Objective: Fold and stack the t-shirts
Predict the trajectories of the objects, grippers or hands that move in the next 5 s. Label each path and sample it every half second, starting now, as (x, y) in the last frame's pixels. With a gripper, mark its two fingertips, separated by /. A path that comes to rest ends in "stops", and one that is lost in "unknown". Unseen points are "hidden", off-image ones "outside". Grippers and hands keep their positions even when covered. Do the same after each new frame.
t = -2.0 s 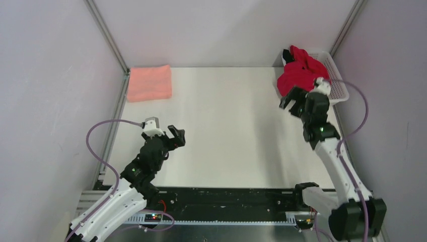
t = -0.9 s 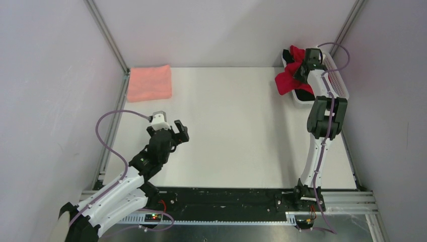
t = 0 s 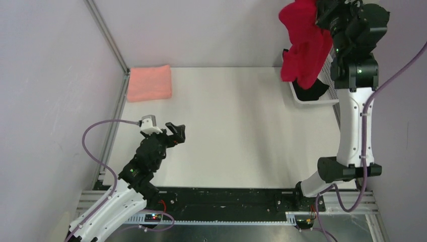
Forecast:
red t-shirt: (306, 41) (244, 87) (231, 117) (238, 129) (238, 129) (238, 129) (232, 129) (226, 129) (221, 125) (219, 118) (204, 127)
robot's left gripper: (166, 129)/(183, 125) (164, 133)/(180, 129) (163, 138)/(180, 132) (183, 117)/(197, 110) (198, 120)/(209, 115) (205, 121)/(205, 121) (193, 122)/(193, 122) (190, 125)/(190, 125) (182, 117)/(182, 117) (158, 92)/(158, 92) (105, 103)/(105, 103)
robot's right gripper: (320, 0)/(320, 0) (245, 40)/(245, 40) (267, 125)/(278, 131) (279, 122)/(296, 130) (280, 122)/(298, 130) (275, 125)/(294, 130) (249, 143)/(264, 141) (248, 144)/(254, 143) (265, 128)/(265, 128) (297, 98)/(297, 98) (329, 107)/(329, 107)

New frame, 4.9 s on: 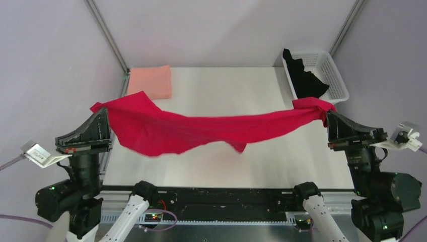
red t-shirt: (204, 127) (209, 130) (224, 129) (225, 128) (223, 128) (220, 127) (220, 128) (218, 129) (215, 131) (210, 130) (207, 130)
robot's left gripper: (105, 103)/(105, 103) (148, 71)/(148, 71) (164, 88)/(181, 83) (187, 119)/(203, 116) (185, 131)/(200, 126) (172, 115)/(187, 108) (186, 129)/(202, 126) (182, 151)/(198, 146) (174, 156)/(190, 150) (173, 145)/(191, 140) (173, 145)/(190, 140)
robot's right gripper: (329, 106)/(329, 106) (299, 99)/(299, 99) (274, 105)/(290, 115) (255, 115)/(272, 118) (244, 133)/(260, 135) (229, 151)/(246, 152) (267, 132)/(281, 142) (272, 137)/(276, 140) (271, 141)/(271, 141) (248, 110)/(248, 111) (242, 110)/(254, 112)

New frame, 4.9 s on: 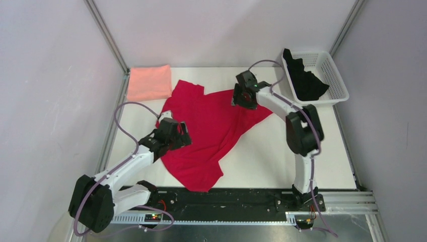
red t-shirt: (207, 130) (207, 130) (207, 130) (207, 130) (207, 130) (207, 130) (207, 130) (211, 131) (219, 132) (220, 132) (220, 128)
robot's left gripper: (172, 144)/(189, 139) (175, 146)/(192, 141) (174, 146)/(191, 140) (173, 146)/(189, 140) (172, 147)/(189, 141) (172, 146)/(189, 140) (173, 146)/(189, 140) (172, 146)/(188, 140) (170, 149)/(186, 143) (171, 132)/(188, 126) (174, 128)/(190, 123)
robot's right gripper: (235, 105)/(248, 108) (250, 109)/(259, 112) (248, 112)/(255, 115) (246, 107)/(251, 108) (256, 107)/(261, 109) (252, 109)/(257, 111) (253, 113)/(253, 113) (268, 121)/(268, 121) (297, 161)/(302, 162) (270, 130)/(288, 137) (254, 112)/(269, 120)

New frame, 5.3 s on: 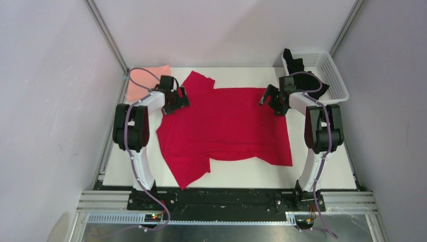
red t-shirt: (220, 126) (221, 124) (221, 124) (221, 124) (221, 124) (221, 124) (221, 125) (221, 126) (222, 121) (222, 114) (222, 113)
robot's left gripper: (174, 113)/(189, 107) (173, 107)/(188, 102) (183, 136)/(201, 136) (178, 180)/(194, 181) (185, 176)/(185, 176) (183, 177)/(183, 177) (173, 178)/(173, 178) (180, 172)/(180, 172) (187, 139)/(187, 139) (183, 114)/(183, 114) (181, 96)/(192, 93)
robot's right gripper: (260, 105)/(274, 113) (260, 103)/(276, 108) (267, 114)/(285, 120) (276, 124)/(292, 133) (281, 129)/(297, 139) (284, 159)/(293, 169) (288, 160)/(288, 160) (288, 161)/(288, 161) (285, 141)/(285, 141) (287, 124)/(287, 124) (285, 114)/(289, 119)

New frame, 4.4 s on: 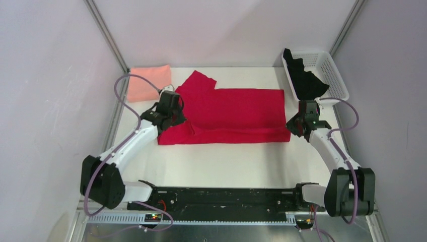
red t-shirt: (222, 114) (222, 113) (222, 112) (222, 115) (222, 129) (222, 146) (221, 151) stops
robot's left gripper: (183, 118)/(183, 118) (182, 104)/(187, 102) (176, 104)/(191, 98) (181, 124)/(196, 117) (177, 146)/(192, 139) (177, 163)/(191, 154) (173, 136)/(190, 128) (181, 98)/(198, 94) (187, 103)/(202, 99) (196, 106)/(197, 106) (196, 107)/(196, 107)
robot's right gripper: (288, 127)/(288, 127) (285, 118)/(287, 120) (272, 107)/(286, 117) (250, 119)/(264, 126) (251, 143)/(266, 150) (253, 160)/(269, 166) (262, 142)/(278, 150) (272, 131)/(286, 141) (272, 132)/(286, 141) (272, 132)/(286, 142) (275, 120)/(291, 129)

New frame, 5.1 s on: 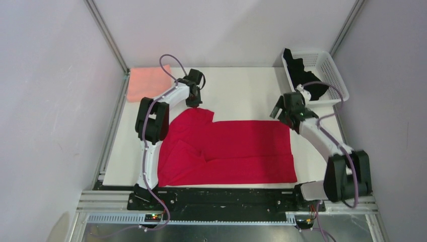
robot's left gripper: (196, 107)/(196, 107) (196, 106)/(196, 106) (196, 105)/(196, 105) (195, 105)/(195, 105) (192, 94)/(192, 94) (191, 110)/(191, 110) (185, 127)/(185, 127) (183, 146)/(183, 146) (184, 181)/(200, 180) (179, 149)/(197, 145) (183, 143)/(198, 135)
robot's right gripper: (275, 115)/(291, 123) (274, 119)/(289, 122) (284, 127)/(291, 129) (287, 128)/(287, 128) (280, 117)/(280, 117) (278, 117)/(278, 117) (281, 129)/(281, 129) (285, 139)/(285, 139) (284, 152)/(302, 161) (267, 138)/(285, 145) (249, 138)/(265, 144)

